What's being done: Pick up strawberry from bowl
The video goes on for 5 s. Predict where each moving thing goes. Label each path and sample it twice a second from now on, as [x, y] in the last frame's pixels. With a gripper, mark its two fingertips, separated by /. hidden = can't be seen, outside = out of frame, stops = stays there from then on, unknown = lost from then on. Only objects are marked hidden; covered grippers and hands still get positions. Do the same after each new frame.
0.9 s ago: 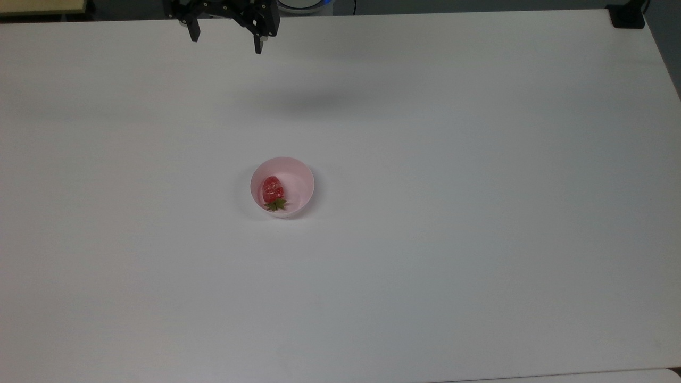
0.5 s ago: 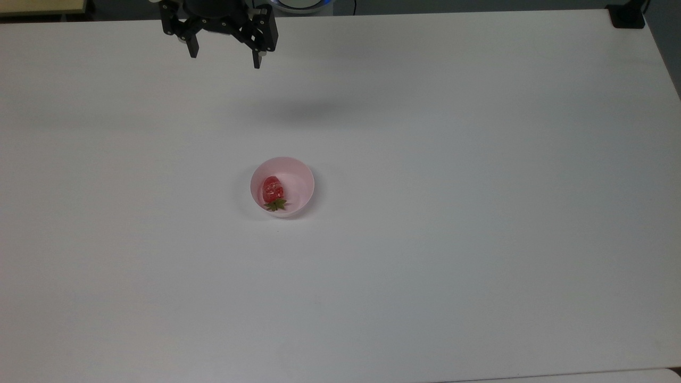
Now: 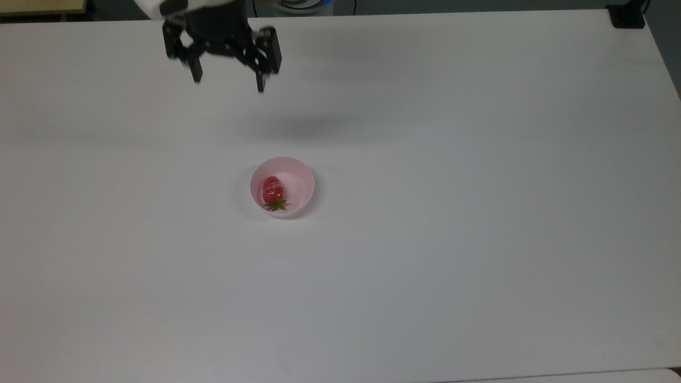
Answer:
red strawberry: [273, 194] [273, 194] [273, 194] [273, 194] hidden hidden hidden [246, 168] [179, 164] [133, 192] [131, 210]
gripper: [200, 79]/[258, 87] [260, 178]/[307, 181] [260, 194]/[302, 196] [260, 196]/[298, 197] [269, 201]/[298, 200] [282, 202]/[285, 202] [273, 199]/[274, 199] [249, 189]/[251, 189] [174, 177]/[175, 177] [125, 210]/[126, 211] [100, 222]/[124, 230]

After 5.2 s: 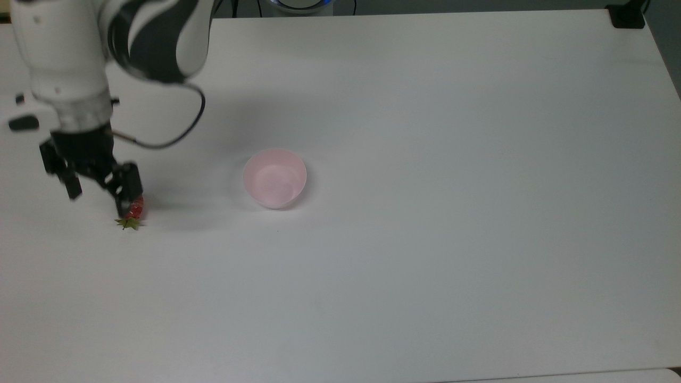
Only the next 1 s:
gripper: [81, 202]/[124, 217] [133, 75]/[190, 84] [182, 31]/[241, 35]

